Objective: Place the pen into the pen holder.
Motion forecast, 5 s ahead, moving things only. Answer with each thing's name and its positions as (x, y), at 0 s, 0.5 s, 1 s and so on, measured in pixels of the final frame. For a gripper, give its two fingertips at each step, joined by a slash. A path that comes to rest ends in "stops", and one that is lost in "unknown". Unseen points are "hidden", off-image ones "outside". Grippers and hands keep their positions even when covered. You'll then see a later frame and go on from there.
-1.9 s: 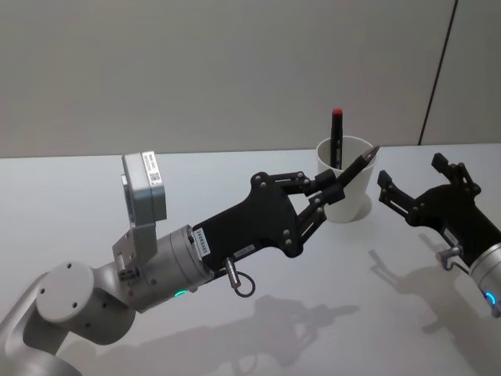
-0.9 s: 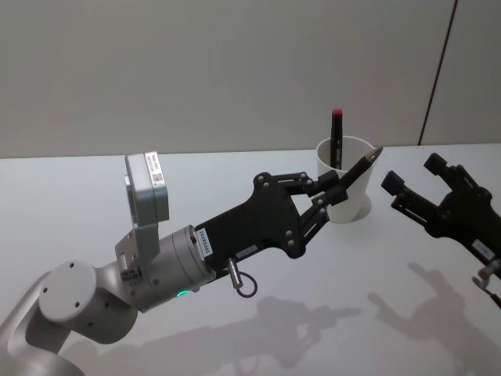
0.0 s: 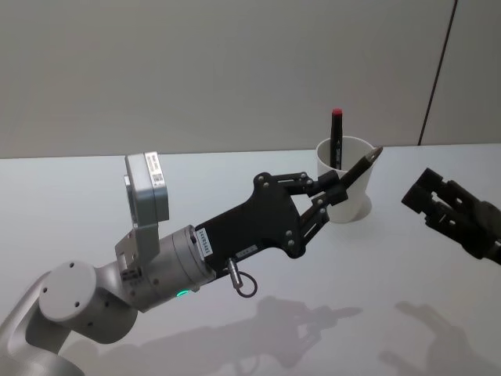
robot's right gripper: (409, 191)/(423, 173) (410, 177)/(420, 161) (390, 168)/(405, 153) (363, 169)/(382, 154) (347, 164)/(371, 150) (337, 162)/(362, 148) (334, 165)/(358, 150) (333, 166)/(355, 152) (335, 162)/(350, 152) (343, 160)/(348, 157) (344, 160)/(348, 158)

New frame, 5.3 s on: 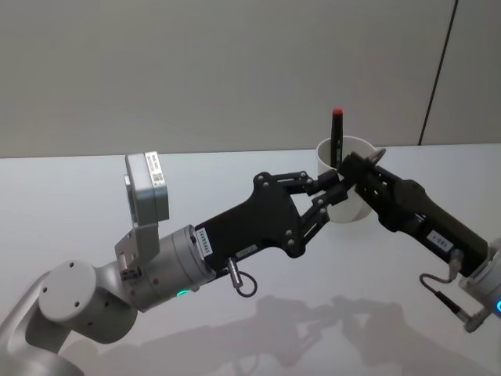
black pen with silver trim: (334, 191) (334, 191) (338, 188) (360, 175) (391, 157) (409, 135) (406, 113) (393, 107) (377, 115) (367, 128) (362, 144)
robot's left gripper: (338, 179)/(343, 187) (335, 164)/(355, 198) (328, 155)/(361, 212) stops
robot's right gripper: (345, 160)/(348, 158) (345, 160)/(348, 158) (346, 159)/(349, 157) (371, 142)/(375, 140) (409, 125)/(413, 124) (421, 103)/(428, 100) (409, 82)/(418, 78) (395, 74)/(404, 70) (376, 84)/(384, 81) (354, 99)/(362, 96) (337, 105)/(358, 97)

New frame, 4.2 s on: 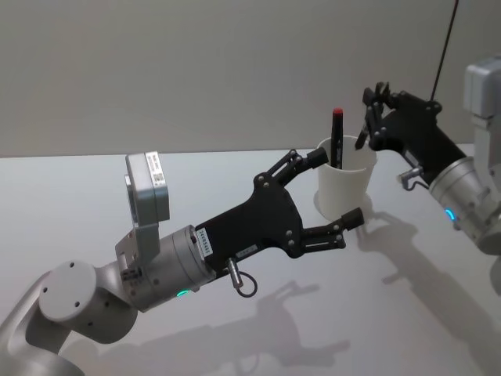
black pen with silver trim: (370, 118) (365, 134) (360, 151) (355, 167) stops
black marker with red end: (336, 159) (340, 160) (344, 160) (348, 161) stops
robot's left gripper: (327, 154)/(361, 212) (327, 154)/(361, 212) (327, 154)/(361, 212) (327, 154)/(361, 212) (327, 154)/(361, 212) (315, 149)/(353, 198) (293, 143)/(335, 184) (268, 139)/(313, 174) (240, 136)/(287, 165) (212, 132)/(262, 159) (208, 132)/(258, 158)
robot's right gripper: (367, 91)/(375, 87) (349, 101)/(357, 98) (331, 107)/(360, 96) (324, 109)/(372, 90) (334, 102)/(384, 84) (353, 128)/(404, 111) (376, 161)/(429, 144) (385, 174)/(439, 157) stops

